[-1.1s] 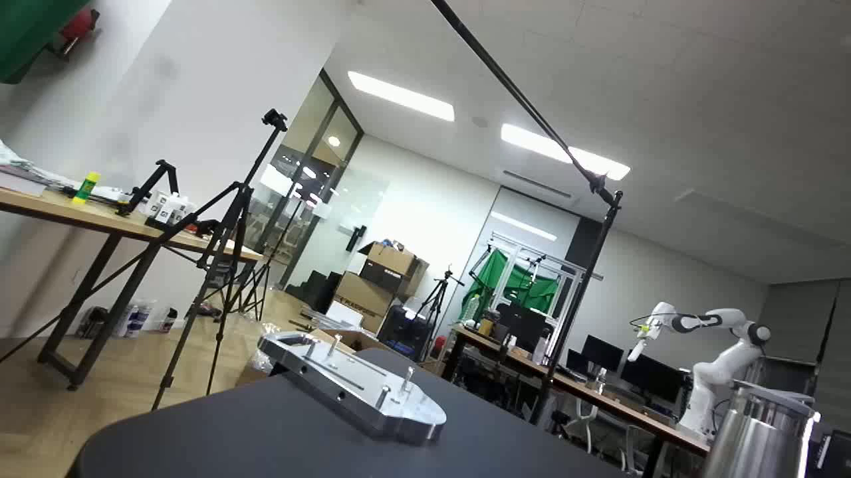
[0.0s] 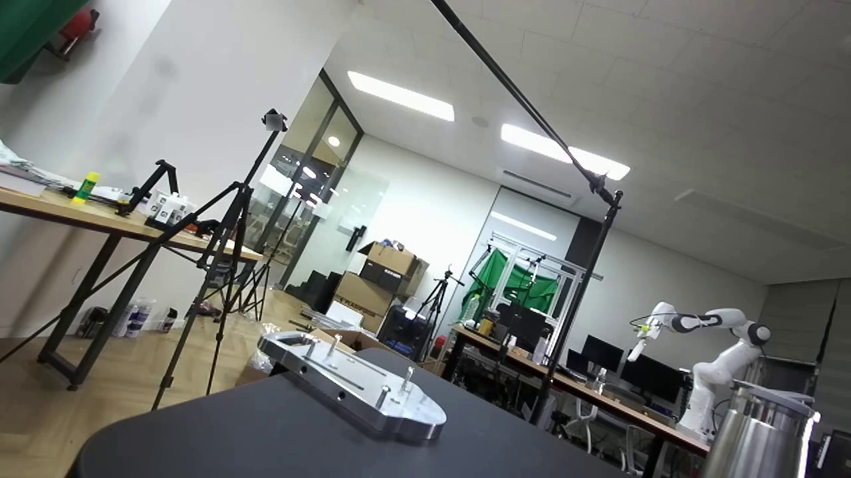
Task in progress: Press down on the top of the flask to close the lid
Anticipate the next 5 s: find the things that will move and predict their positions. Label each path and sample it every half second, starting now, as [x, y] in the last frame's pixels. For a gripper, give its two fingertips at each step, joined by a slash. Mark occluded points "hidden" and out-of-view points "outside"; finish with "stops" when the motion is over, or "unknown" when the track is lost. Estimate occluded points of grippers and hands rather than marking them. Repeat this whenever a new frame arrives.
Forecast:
black robot gripper: outside outside outside outside outside [804, 370]/[815, 374] [799, 377]/[810, 381] [791, 387]/[803, 391] [788, 390]/[800, 394] stops

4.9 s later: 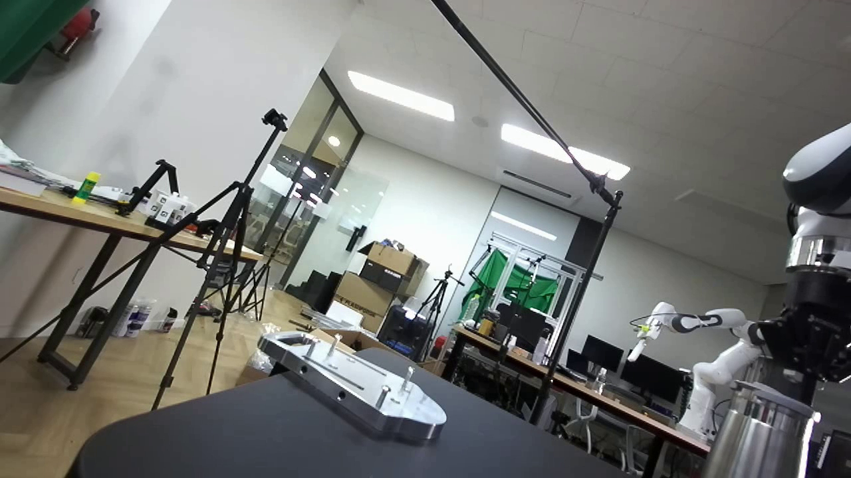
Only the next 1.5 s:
black robot gripper: [785, 393]/[796, 397] [791, 373]/[802, 376] [797, 353]/[808, 355] [802, 340]/[812, 341]

